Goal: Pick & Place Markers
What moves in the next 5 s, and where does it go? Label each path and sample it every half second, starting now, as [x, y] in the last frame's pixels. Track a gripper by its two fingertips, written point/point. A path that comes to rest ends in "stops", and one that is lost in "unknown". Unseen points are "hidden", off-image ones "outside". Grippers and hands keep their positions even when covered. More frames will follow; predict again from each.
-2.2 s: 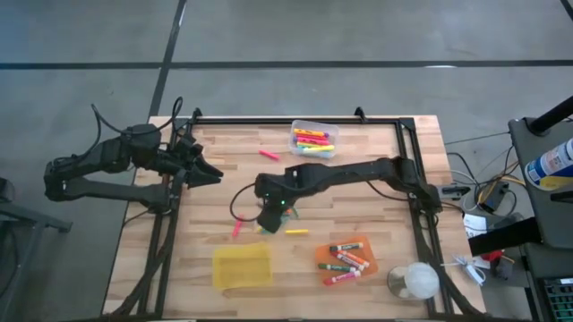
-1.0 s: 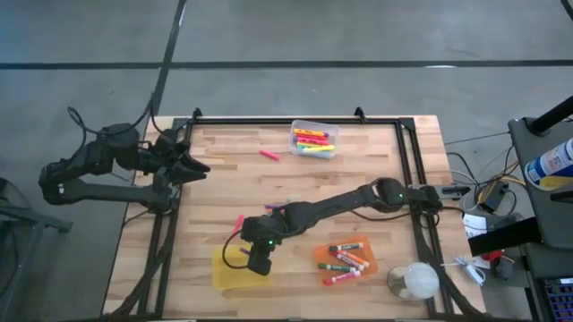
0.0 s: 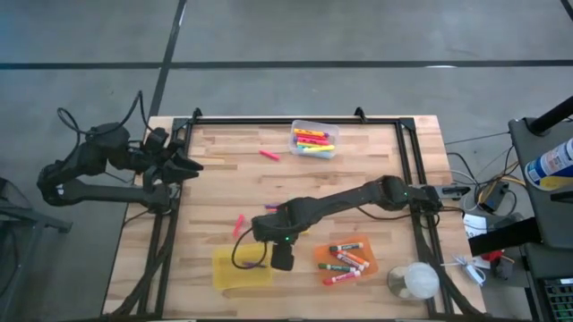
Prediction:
yellow marker: [296, 231] hidden hidden hidden hidden hidden [256, 242] [254, 252] stops
robot's right gripper: [278, 252]/[279, 245] [287, 236]/[287, 229] [297, 234]/[297, 228] [299, 235]/[299, 231] [293, 231]/[293, 230] [265, 234]/[265, 232] [253, 248]/[253, 246] [257, 260]/[257, 259] [256, 261]/[256, 253] [260, 236]/[263, 228] [284, 211]/[289, 207]

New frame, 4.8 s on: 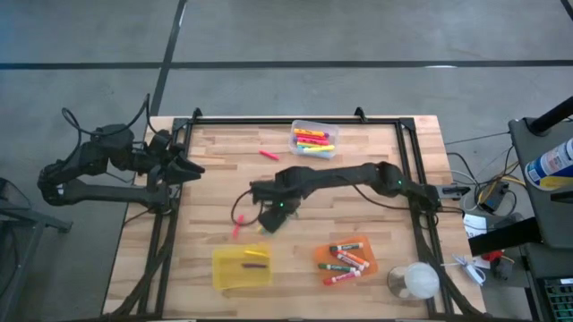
green marker: [293, 208] [293, 208] [293, 208] hidden hidden hidden hidden [255, 255] [255, 258] stops
robot's right gripper: [279, 218]/[283, 213] [293, 208]/[297, 204] [294, 211]/[298, 208] [297, 211]/[298, 209] [285, 207]/[286, 207] [259, 236]/[259, 234] [257, 256]/[257, 254] [256, 257]/[256, 251] [250, 240]/[251, 233] [264, 212]/[265, 207] [268, 195]/[270, 190]

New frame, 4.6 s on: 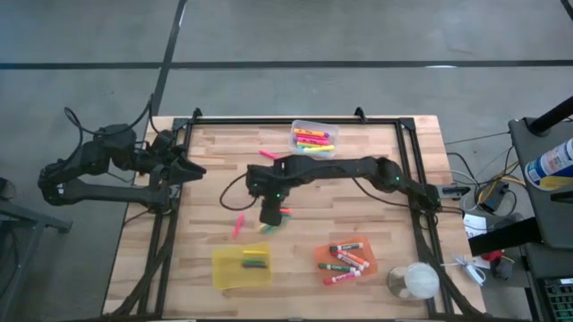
robot's left gripper: [217, 174]/[216, 178] [217, 175]/[215, 179] [217, 175]/[216, 179] [217, 175]/[216, 179] [217, 175]/[216, 179] [217, 175]/[216, 179] [223, 172]/[223, 177] [242, 174]/[244, 180] [259, 146]/[260, 155] [267, 142]/[268, 149] [268, 152]/[268, 158]
robot's right gripper: [265, 209]/[266, 204] [269, 186]/[271, 182] [267, 148]/[269, 145] [267, 152]/[269, 150] [267, 159]/[271, 153] [269, 160]/[273, 155] [260, 169]/[260, 169] [282, 170]/[282, 170] [300, 171]/[301, 171] stops

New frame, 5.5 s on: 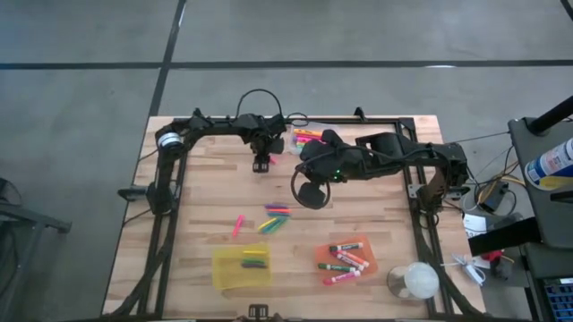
pink marker: [268, 156] [268, 155] [263, 152] [256, 177] [248, 202] [244, 217] hidden hidden hidden [238, 257] [238, 257]
robot's left gripper: [266, 155]/[266, 161] [266, 158]/[266, 159] [262, 162]/[263, 163] [254, 175]/[254, 176] [245, 203]/[245, 204] [240, 228]/[241, 230] [236, 260]/[236, 262] [238, 256]/[240, 262] [242, 245]/[246, 251] [240, 213]/[244, 218] [230, 200]/[233, 206]
robot's right gripper: [297, 169]/[297, 169] [296, 166]/[296, 166] [298, 161]/[298, 161] [299, 156]/[299, 155] [298, 151]/[298, 151] [299, 158]/[299, 158] [298, 166]/[298, 166] [298, 165]/[298, 165] [302, 179]/[302, 179] [280, 198]/[282, 193] [278, 200]/[281, 194]

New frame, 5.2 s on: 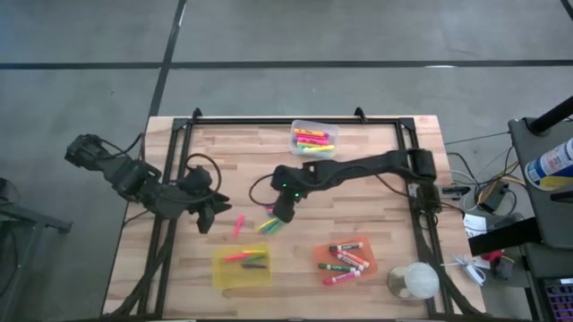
violet marker: [277, 207] hidden [278, 207] hidden hidden [278, 210] hidden hidden [249, 255] [251, 258] [254, 261]
robot's left gripper: [228, 199]/[231, 205] [228, 198]/[231, 203] [228, 198]/[231, 204] [228, 198]/[231, 204] [228, 198]/[231, 204] [228, 198]/[231, 204] [228, 198]/[231, 204] [227, 197]/[229, 203] [224, 188]/[227, 194] [221, 185]/[223, 191] [221, 185]/[223, 191]
robot's right gripper: [277, 205]/[280, 200] [274, 205]/[276, 200] [275, 208]/[276, 203] [279, 208]/[280, 203] [280, 214]/[280, 211] [283, 213]/[283, 210] [281, 211]/[281, 210] [271, 217]/[271, 216] [254, 253]/[254, 252] [257, 257]/[257, 254] [256, 259]/[257, 249]

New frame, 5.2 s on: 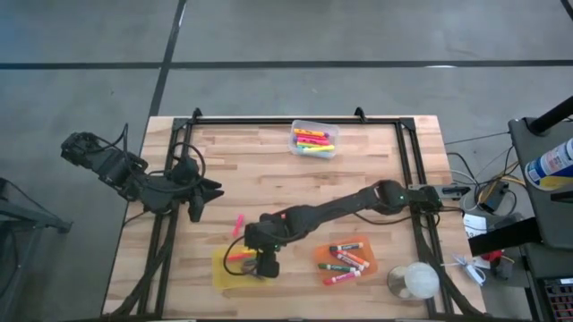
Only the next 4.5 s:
orange marker: [283, 216] hidden hidden [283, 216] [283, 215] [282, 212] [275, 206] [261, 215] [244, 243] [252, 255]
robot's left gripper: [221, 185]/[223, 191] [221, 185]/[224, 190] [221, 184]/[224, 190] [221, 184]/[224, 190] [221, 184]/[224, 190] [221, 184]/[224, 190] [221, 189]/[223, 195] [220, 180]/[222, 187] [204, 163]/[205, 170] [202, 166]/[203, 173]
robot's right gripper: [257, 258]/[257, 249] [270, 246]/[270, 237] [280, 226]/[280, 218] [286, 218]/[287, 212] [285, 218]/[285, 212] [286, 214]/[286, 210] [277, 204]/[277, 203] [260, 214]/[260, 213] [249, 249]/[250, 247] [259, 260]/[260, 259]

